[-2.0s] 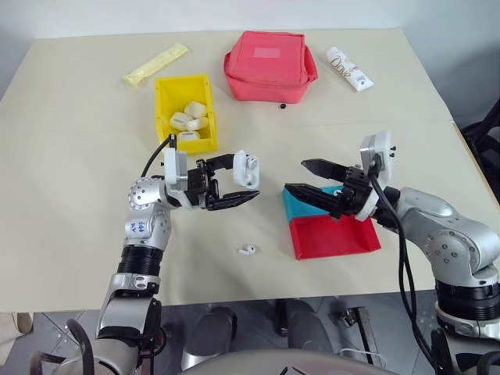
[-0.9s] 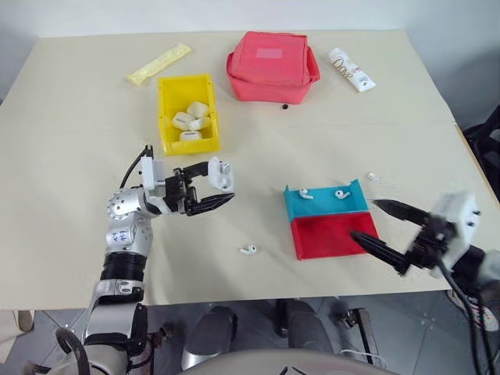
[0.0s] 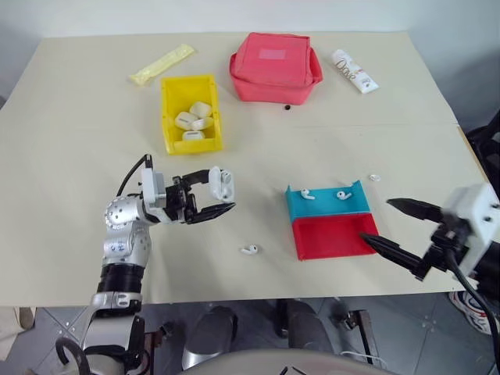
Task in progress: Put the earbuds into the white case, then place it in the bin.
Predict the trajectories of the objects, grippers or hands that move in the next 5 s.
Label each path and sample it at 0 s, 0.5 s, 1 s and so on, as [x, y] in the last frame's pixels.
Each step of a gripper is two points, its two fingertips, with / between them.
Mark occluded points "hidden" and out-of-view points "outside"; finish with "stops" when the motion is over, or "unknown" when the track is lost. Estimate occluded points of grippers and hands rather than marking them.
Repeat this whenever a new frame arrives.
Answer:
white earbud charging case: [222, 184] [233, 192] [235, 194] [236, 196] [237, 195] [239, 194] [241, 193] [240, 194] [244, 193] [255, 188] [267, 184]
white wireless earbud: [345, 195] [345, 195] [345, 194] [346, 194] hidden hidden [346, 195] [346, 195] [337, 191] [314, 182] [290, 173]
left gripper: [223, 173]/[236, 204] [235, 181]/[248, 211] [237, 182]/[250, 212] [237, 184]/[251, 214] [238, 183]/[253, 213] [240, 181]/[255, 211] [242, 181]/[257, 210] [241, 182]/[256, 211] [245, 181]/[259, 211] [257, 176]/[269, 208] [269, 171]/[279, 204]
right gripper: [386, 201]/[360, 234] [363, 180]/[342, 207] [354, 178]/[337, 203] [345, 183]/[334, 205] [341, 184]/[333, 202] [339, 182]/[334, 195] [349, 181]/[342, 194] [346, 187]/[340, 200] [335, 185]/[328, 199] [312, 176]/[306, 188] [289, 167]/[284, 177]

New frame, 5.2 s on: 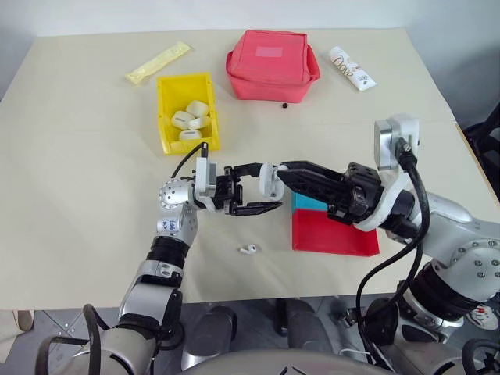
white earbud charging case: [271, 182] [276, 180] [279, 179] [277, 184] [273, 189] [271, 192] [271, 195] [271, 195] [272, 193] [271, 191] [270, 189]
white wireless earbud: [280, 170] [280, 176] [277, 183] [279, 189] [276, 195] [273, 196] [272, 197] [274, 197] [276, 196] stops
left gripper: [274, 169]/[283, 203] [280, 166]/[287, 203] [283, 166]/[290, 203] [281, 173]/[288, 207] [277, 178]/[284, 212] [275, 180]/[282, 215] [274, 182]/[281, 217] [274, 184]/[281, 218] [275, 182]/[282, 216] [274, 180]/[281, 213] [274, 178]/[281, 211]
right gripper: [280, 163]/[276, 173] [280, 172]/[276, 179] [277, 180]/[273, 185] [279, 187]/[274, 192] [275, 191]/[270, 198] [273, 192]/[268, 198] [273, 193]/[267, 199] [274, 193]/[268, 200] [277, 192]/[270, 200] [282, 191]/[274, 200] [285, 190]/[277, 200]

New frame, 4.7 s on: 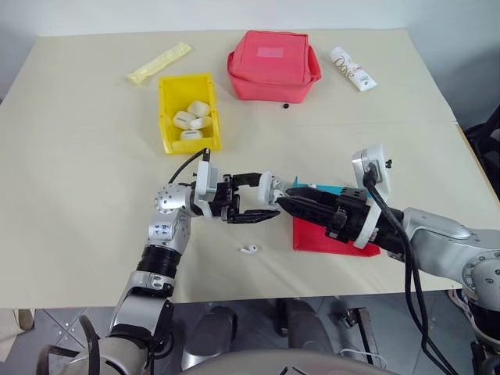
white earbud charging case: [270, 190] [271, 189] [271, 188] [271, 187] [270, 187] [269, 183] [273, 178] [265, 167] [243, 142] [221, 117] [199, 95]
left gripper: [273, 179]/[280, 212] [274, 178]/[281, 211] [274, 177]/[281, 209] [274, 176]/[281, 208] [273, 177]/[280, 209] [272, 171]/[277, 203] [278, 164]/[276, 196] [269, 152]/[269, 183] [243, 130]/[250, 157] [217, 107]/[230, 131] [195, 87]/[212, 105]
right gripper: [284, 191]/[276, 200] [285, 190]/[277, 201] [285, 189]/[277, 202] [284, 188]/[277, 202] [287, 191]/[279, 205] [291, 188]/[283, 200] [276, 161]/[270, 166] [275, 157]/[270, 166] [306, 163]/[298, 181] [336, 168]/[327, 196] [348, 171]/[337, 203]

